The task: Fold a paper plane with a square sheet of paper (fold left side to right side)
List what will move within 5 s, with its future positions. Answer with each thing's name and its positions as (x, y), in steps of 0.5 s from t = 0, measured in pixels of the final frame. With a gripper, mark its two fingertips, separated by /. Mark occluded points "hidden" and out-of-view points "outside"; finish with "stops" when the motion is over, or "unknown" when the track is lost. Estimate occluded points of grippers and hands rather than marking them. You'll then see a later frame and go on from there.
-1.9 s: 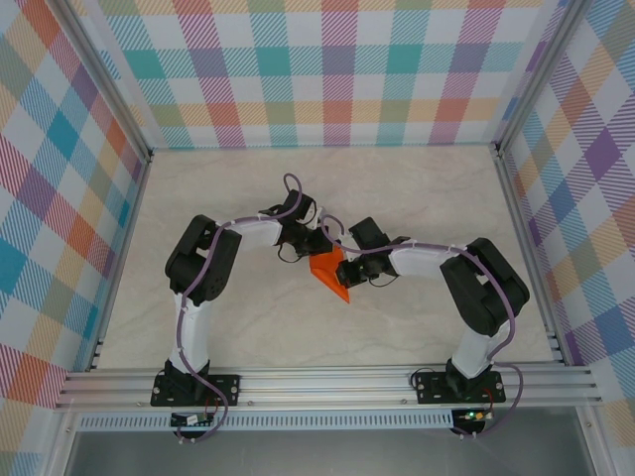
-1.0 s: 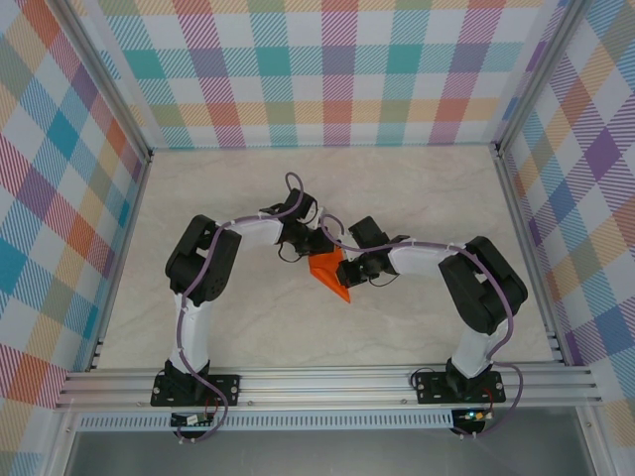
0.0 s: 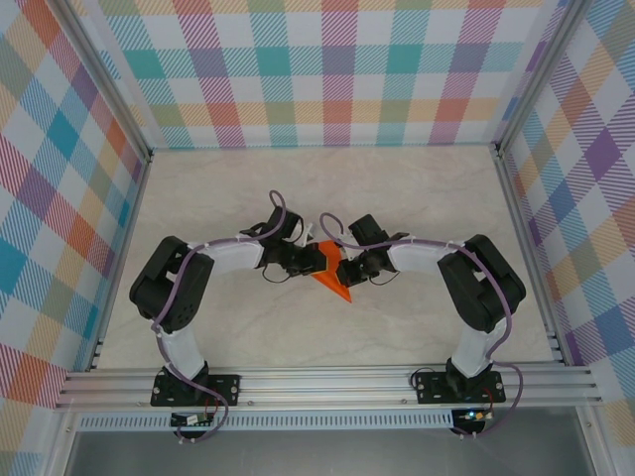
robot's right gripper: (340, 280)/(340, 280) (340, 280)/(340, 280) (339, 276)/(342, 275) (342, 257)/(356, 251) (334, 274)/(334, 274) (330, 282)/(330, 282) (332, 286)/(332, 286) (336, 291)/(336, 291) (338, 295)/(338, 295) (343, 299)/(343, 299) (355, 305)/(355, 305)

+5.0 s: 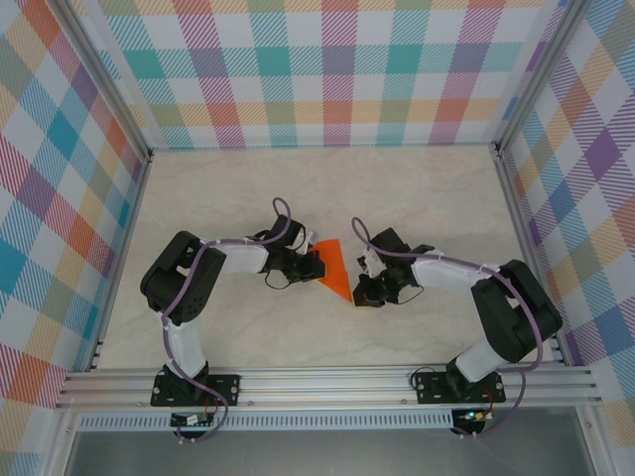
robot's left gripper: (324, 275)/(324, 275) (324, 275)/(324, 275) (319, 275)/(320, 275) (334, 290)/(334, 290) (336, 292)/(336, 292) (340, 290)/(340, 290) (341, 290)/(341, 290) (338, 290)/(338, 290) (314, 278)/(314, 278) (291, 265)/(299, 264) (298, 264)/(312, 258)
robot's right gripper: (355, 305)/(355, 305) (345, 295)/(345, 295) (346, 297)/(346, 297) (346, 297)/(346, 297) (347, 297)/(347, 297) (347, 297)/(347, 297) (347, 297)/(347, 297) (347, 297)/(347, 297) (347, 297)/(347, 297) (347, 296)/(351, 297) (351, 280)/(368, 277)

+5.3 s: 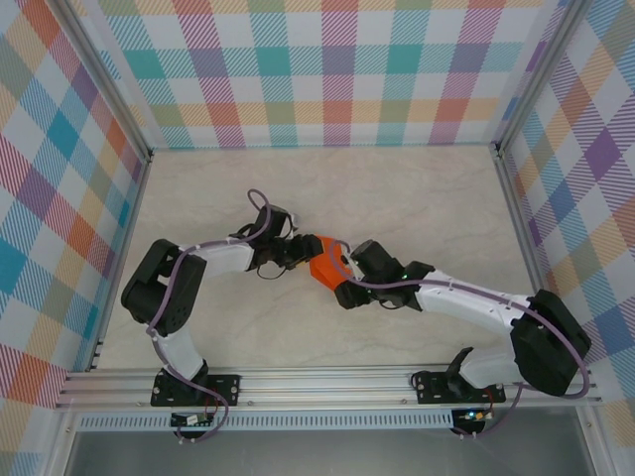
robot's left gripper: (310, 259)/(323, 252) (321, 247)/(331, 241) (319, 248)/(330, 241) (293, 232)/(311, 221) (279, 260)/(297, 248) (307, 271)/(316, 266) (314, 272)/(322, 267) stops
robot's right gripper: (341, 293)/(359, 283) (331, 295)/(346, 282) (335, 289)/(342, 283) (337, 288)/(341, 285) (342, 289)/(345, 287) (340, 291)/(345, 288) (340, 294)/(349, 289) (343, 298)/(350, 294) stops

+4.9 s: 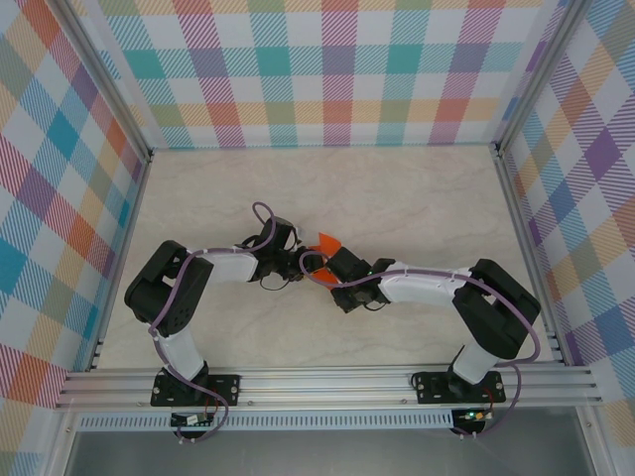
robot's right gripper: (342, 298)/(347, 295) (342, 295)/(344, 294) (340, 293)/(341, 293) (338, 294)/(339, 293) (338, 296)/(338, 296) (338, 296)/(339, 295) (338, 296)/(339, 296) (336, 292)/(344, 291) (340, 265)/(347, 268) (334, 265)/(338, 267) (339, 265)/(339, 265)

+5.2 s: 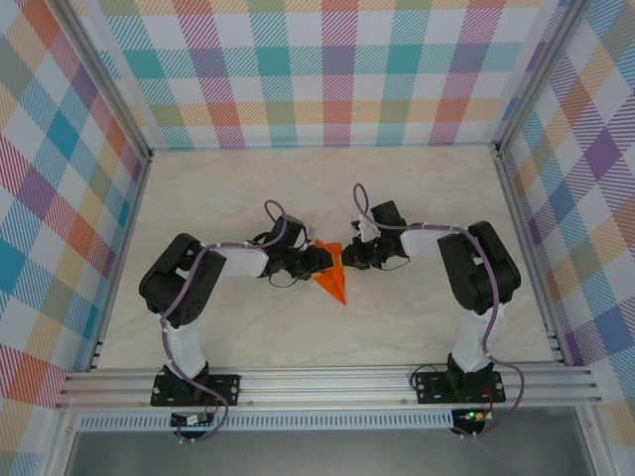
robot's left gripper: (325, 270)/(333, 266) (325, 270)/(333, 266) (326, 264)/(332, 261) (336, 257)/(338, 256) (334, 263)/(336, 262) stops
robot's right gripper: (340, 264)/(340, 264) (341, 267)/(341, 267) (341, 268)/(341, 268) (341, 268)/(341, 268) (340, 268)/(341, 268) (341, 254)/(349, 254) (330, 288)/(336, 289) (331, 293)/(337, 293) (331, 295)/(336, 295) (332, 297)/(338, 297) (340, 304)/(343, 304)

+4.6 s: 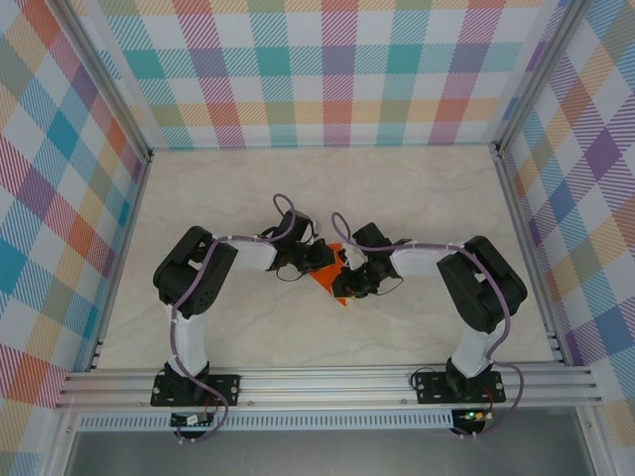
robot's left gripper: (334, 263)/(335, 263) (335, 265)/(336, 264) (335, 265)/(336, 264) (334, 265)/(336, 264) (327, 255)/(329, 255) (308, 235)/(311, 234) (311, 249)/(313, 248) (334, 279)/(335, 279) (338, 279)/(339, 279) (339, 279)/(339, 279) (330, 262)/(330, 262)
robot's right gripper: (333, 297)/(338, 297) (342, 306)/(345, 306) (348, 307)/(351, 307) (339, 301)/(341, 301) stops

